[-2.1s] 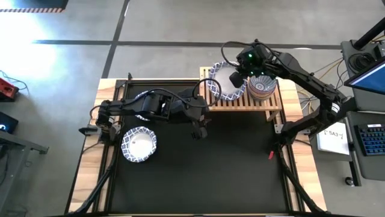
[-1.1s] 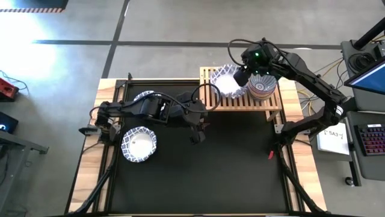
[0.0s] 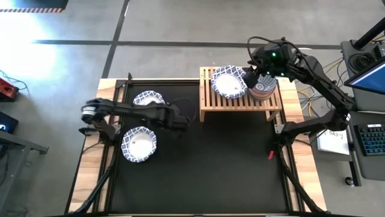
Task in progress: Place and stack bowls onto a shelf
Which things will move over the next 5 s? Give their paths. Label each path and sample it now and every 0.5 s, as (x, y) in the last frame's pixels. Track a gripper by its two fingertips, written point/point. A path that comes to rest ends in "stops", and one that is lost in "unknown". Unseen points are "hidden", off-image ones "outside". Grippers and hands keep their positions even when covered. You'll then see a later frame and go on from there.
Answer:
blue-and-white patterned shallow bowl: (148, 105) (148, 105) (148, 105) (146, 107) (159, 101) (180, 85) (202, 76) (221, 73) (230, 73) (231, 78) (229, 82)
left gripper: (179, 119)/(182, 128) (162, 114)/(166, 123) (157, 113)/(162, 121) (156, 114)/(159, 118) (166, 109)/(168, 111) (181, 96)/(183, 98) (198, 91)/(200, 93) (216, 89)/(218, 90) (224, 87)/(226, 89) (224, 89)/(226, 91) (222, 91)/(225, 94)
right gripper: (247, 62)/(248, 75) (245, 64)/(245, 76) (246, 65)/(246, 77) (246, 66)/(247, 78) (246, 65)/(247, 77) (243, 64)/(245, 76) (241, 64)/(245, 76) (245, 64)/(249, 77) (253, 63)/(256, 76) (260, 61)/(260, 75) (259, 61)/(260, 75)

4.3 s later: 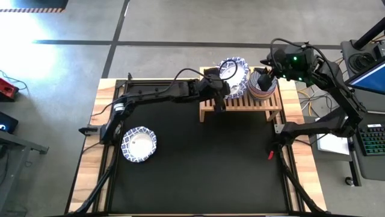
blue-and-white patterned shallow bowl: (232, 75) (229, 81) stops
left gripper: (225, 88)/(227, 90) (223, 91)/(225, 93) (221, 90)/(226, 96) (221, 92)/(226, 98) (221, 90)/(227, 97) (217, 95)/(224, 103) (213, 102)/(219, 111) (202, 120)/(205, 129) (179, 153)/(177, 162) (155, 152)/(156, 162) (150, 152)/(152, 156)
right gripper: (260, 61)/(260, 75) (259, 61)/(260, 75) (258, 61)/(259, 75) (258, 62)/(259, 75) (258, 63)/(259, 75) (258, 63)/(260, 76) (259, 64)/(260, 77) (259, 66)/(261, 78) (260, 68)/(262, 80) stops

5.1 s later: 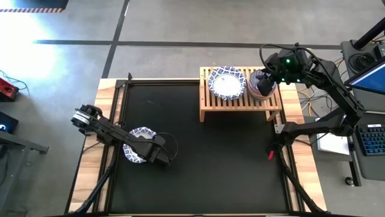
blue-and-white patterned shallow bowl: (141, 145) (160, 129) (179, 112) (195, 91) (208, 83) (220, 75) (221, 75) (224, 83) stops
left gripper: (150, 153)/(152, 155) (162, 140)/(164, 143) (176, 127)/(177, 128) (193, 108)/(194, 110) (205, 100)/(206, 102) (217, 92)/(218, 94) (217, 90)/(221, 92) (215, 87)/(222, 93) (216, 90)/(223, 97) (216, 92)/(223, 100) (217, 94)/(224, 102)

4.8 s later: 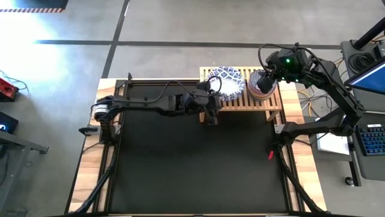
left gripper: (217, 94)/(224, 102) (217, 94)/(225, 103) (215, 95)/(223, 104) (206, 97)/(212, 107) (191, 105)/(196, 115) (176, 115)/(179, 124) (171, 118)/(174, 125) (163, 118)/(164, 126) (156, 118)/(157, 125) (153, 116)/(154, 124) (152, 115)/(153, 123)

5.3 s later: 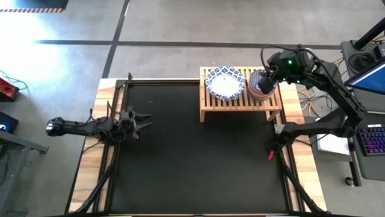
right gripper: (263, 65)/(259, 74) (254, 60)/(249, 66) (266, 66)/(262, 74) (277, 83)/(276, 92) (273, 93)/(273, 101) (265, 102)/(266, 110) (254, 111)/(255, 119) (251, 113)/(252, 122) stops

